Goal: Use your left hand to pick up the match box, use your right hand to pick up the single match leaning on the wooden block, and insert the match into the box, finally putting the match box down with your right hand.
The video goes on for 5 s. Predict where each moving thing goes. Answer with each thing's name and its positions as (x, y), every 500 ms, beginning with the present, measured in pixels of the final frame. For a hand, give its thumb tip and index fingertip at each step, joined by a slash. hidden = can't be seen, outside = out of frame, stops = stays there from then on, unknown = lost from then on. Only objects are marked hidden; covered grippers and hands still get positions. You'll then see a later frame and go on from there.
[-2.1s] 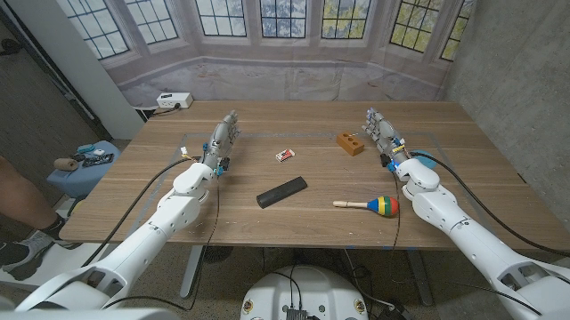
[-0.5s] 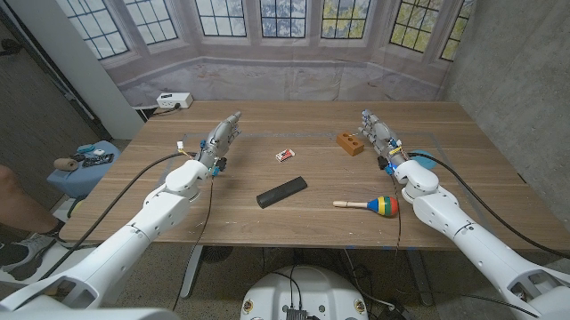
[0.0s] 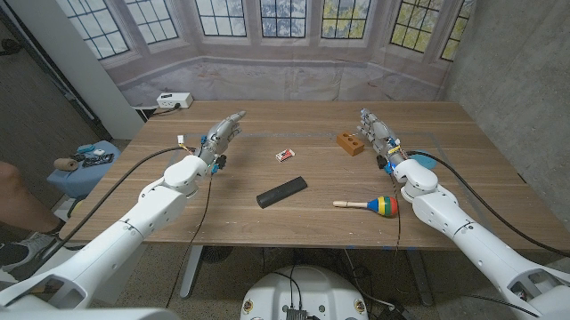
left robot hand: (235, 121)/(245, 112) (236, 120)/(249, 113) (238, 119)/(254, 115) (244, 119)/(259, 116) (249, 120)/(263, 120) (254, 121)/(267, 123) (259, 118)/(269, 122) (261, 117)/(270, 122) (264, 117)/(271, 124) (269, 119)/(277, 126) (273, 122)/(281, 130)
right robot hand: (358, 128)/(363, 110) (357, 125)/(362, 108) (356, 125)/(362, 108) (360, 122)/(366, 105) (361, 121)/(367, 104) (362, 121)/(368, 104) (363, 121)/(369, 105) (363, 122)/(370, 105) (362, 122)/(370, 105) (364, 121)/(372, 105) (367, 122)/(375, 106)

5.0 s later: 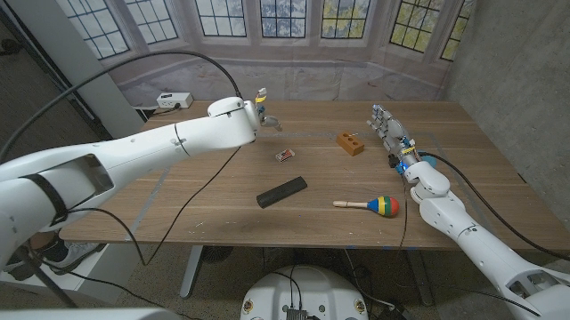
left robot hand: (273, 122)/(281, 130) (275, 125)/(281, 134) (275, 128)/(280, 137) (276, 129)/(280, 138) (279, 131)/(282, 139) (280, 134)/(283, 141) (280, 137)/(284, 143) (281, 140)/(284, 144) (282, 143)/(285, 146) (283, 145)/(286, 147) (284, 148)/(286, 147)
right robot hand: (367, 122)/(375, 106) (369, 121)/(376, 105) (367, 119)/(375, 104) (365, 118)/(373, 102) (366, 117)/(374, 101) (367, 116)/(376, 100) (369, 117)/(378, 102) (371, 118)/(381, 103) (373, 119)/(383, 104) (374, 121)/(386, 106) (376, 123)/(388, 108)

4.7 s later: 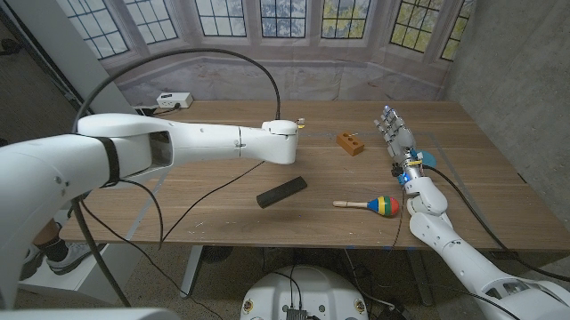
left robot hand: (283, 146)/(286, 147) (284, 149)/(286, 147) (285, 151)/(286, 148) (285, 153)/(286, 148) (284, 155)/(285, 148) stops

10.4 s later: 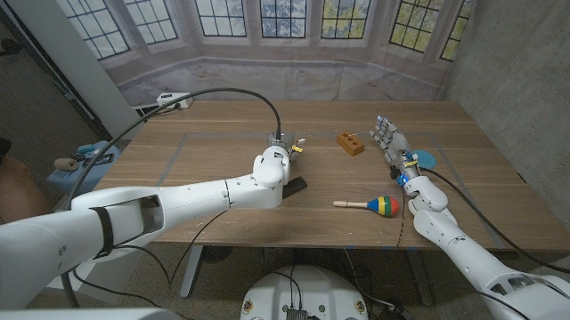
red and white match box: hidden hidden (296, 155) (300, 154) (304, 153) (307, 151) (305, 150) (303, 149) (300, 148) (299, 148) (306, 145)
left robot hand: (289, 158)/(288, 150) (295, 157)/(293, 149) (300, 155)/(298, 148) (303, 154)/(301, 147) (305, 153)/(304, 146) (308, 152)/(306, 144) (306, 151)/(304, 143) (303, 149)/(300, 142) (300, 148)/(297, 141) (298, 148)/(296, 141) (305, 145)/(303, 139)
right robot hand: (370, 132)/(379, 116) (368, 132)/(376, 116) (366, 132)/(374, 116) (365, 133)/(373, 117) (365, 133)/(370, 117) (365, 133)/(368, 117) (365, 133)/(366, 118) (364, 134)/(363, 119) (363, 135)/(360, 120) stops

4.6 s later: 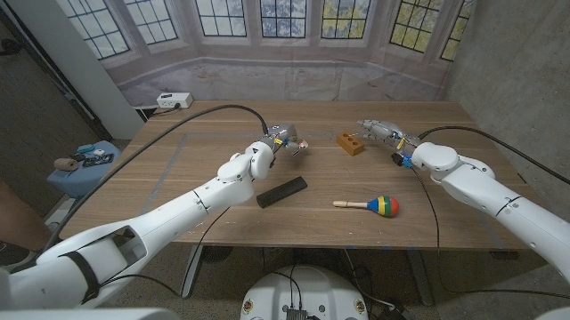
red and white match box: (300, 148) (307, 144) (312, 143) (313, 145) (315, 147) stops
left robot hand: (299, 148)/(297, 141) (306, 144)/(305, 138) (310, 143)/(308, 137) (311, 145)/(310, 138) (313, 147)/(312, 139) stops

